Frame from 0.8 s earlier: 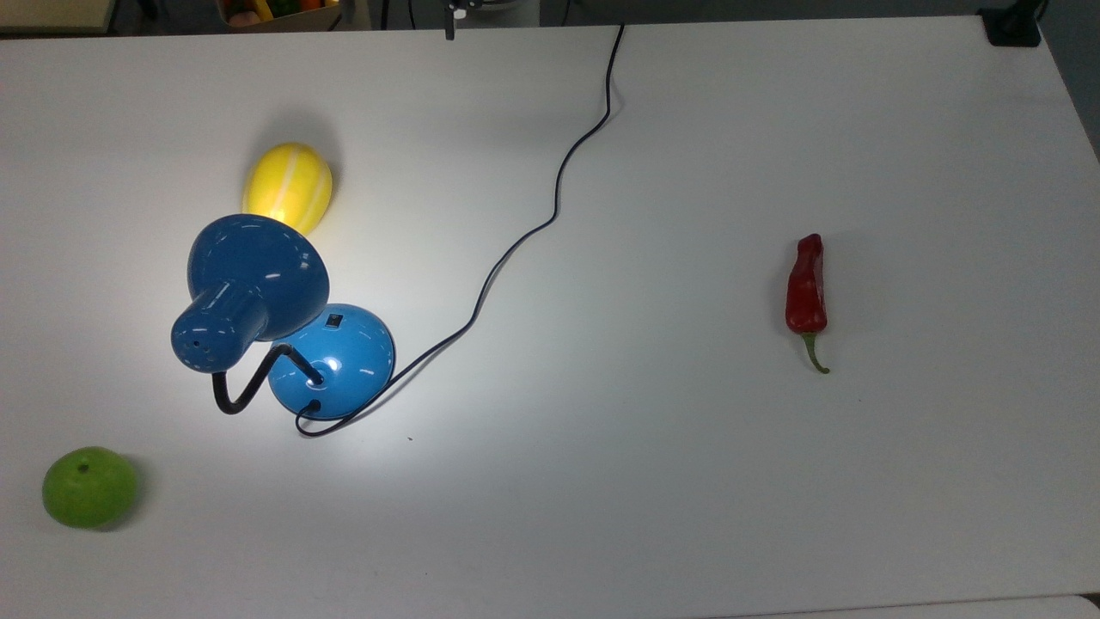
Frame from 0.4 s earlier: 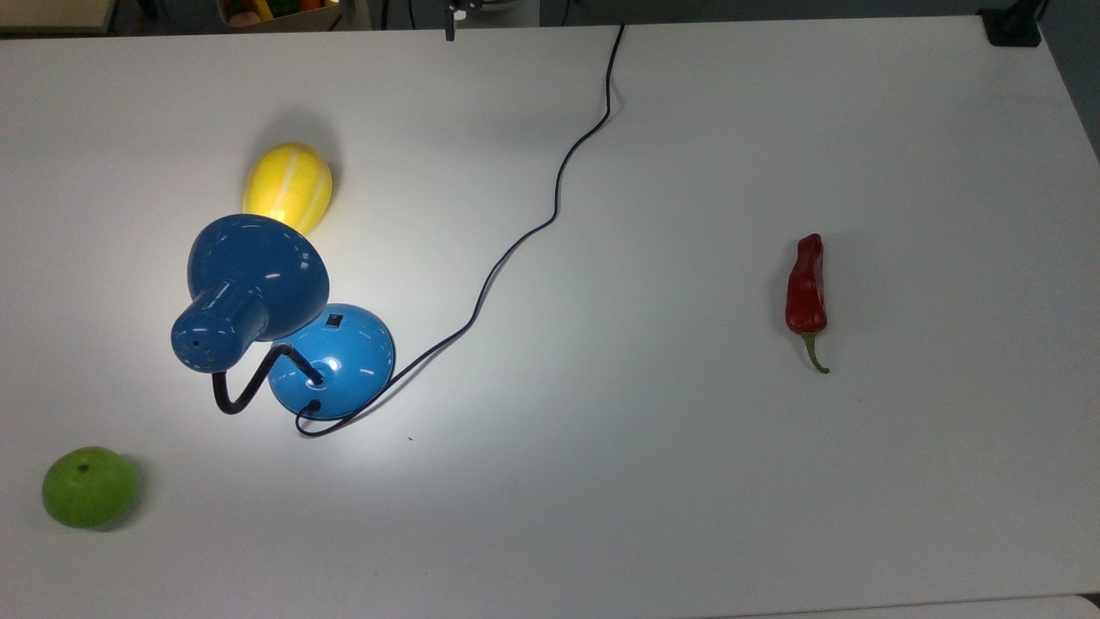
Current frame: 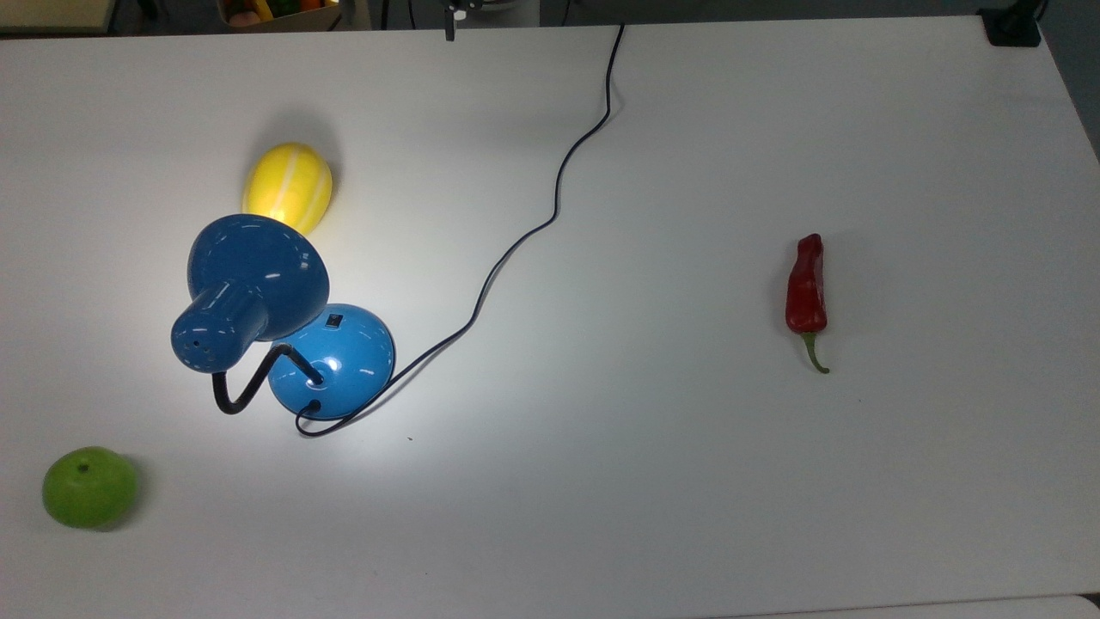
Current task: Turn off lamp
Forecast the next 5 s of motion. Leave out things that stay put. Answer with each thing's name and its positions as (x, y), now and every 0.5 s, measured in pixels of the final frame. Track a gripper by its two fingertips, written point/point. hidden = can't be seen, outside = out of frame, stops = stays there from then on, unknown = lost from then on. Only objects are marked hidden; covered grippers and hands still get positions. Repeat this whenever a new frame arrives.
black robot gripper: (346, 26)/(449, 38) (346, 26)/(448, 38) (349, 27)/(440, 40) (385, 40)/(399, 43) (380, 42)/(389, 44) (324, 48)/(333, 49) (280, 69)/(289, 71) (275, 137)/(284, 140) (291, 217)/(299, 218) (311, 285)/(320, 287) (321, 308)/(330, 310)

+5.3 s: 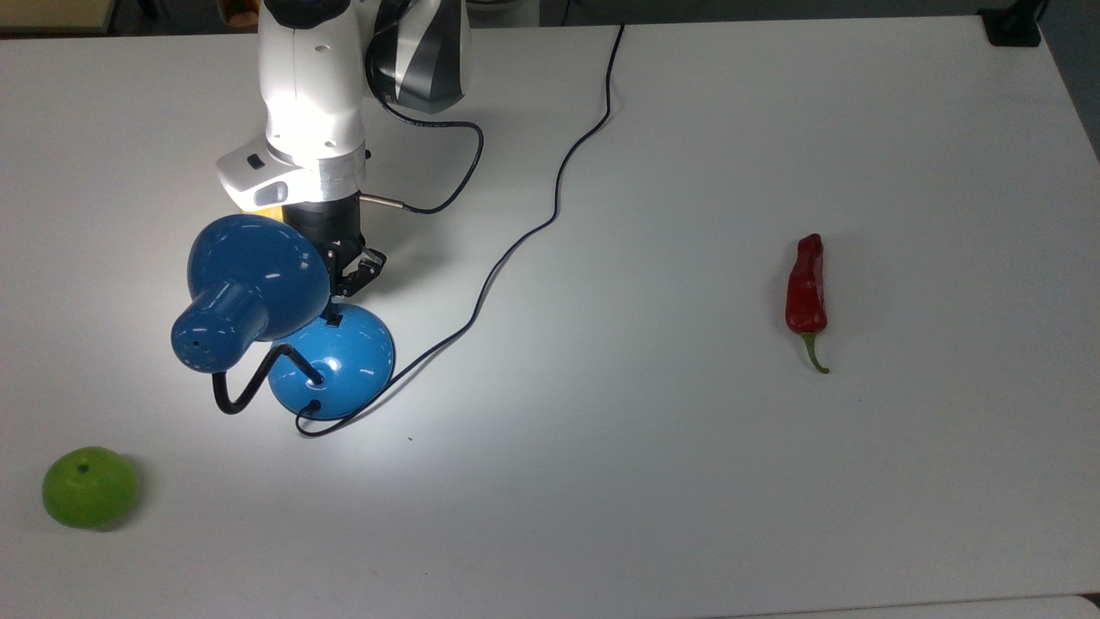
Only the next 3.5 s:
black robot gripper: (328, 323)/(337, 325) (328, 323)/(337, 325) (328, 323)/(337, 325) (337, 305)/(345, 307) (360, 257)/(369, 258) (393, 178)/(402, 180) (422, 78)/(431, 78) (421, 41)/(455, 43)

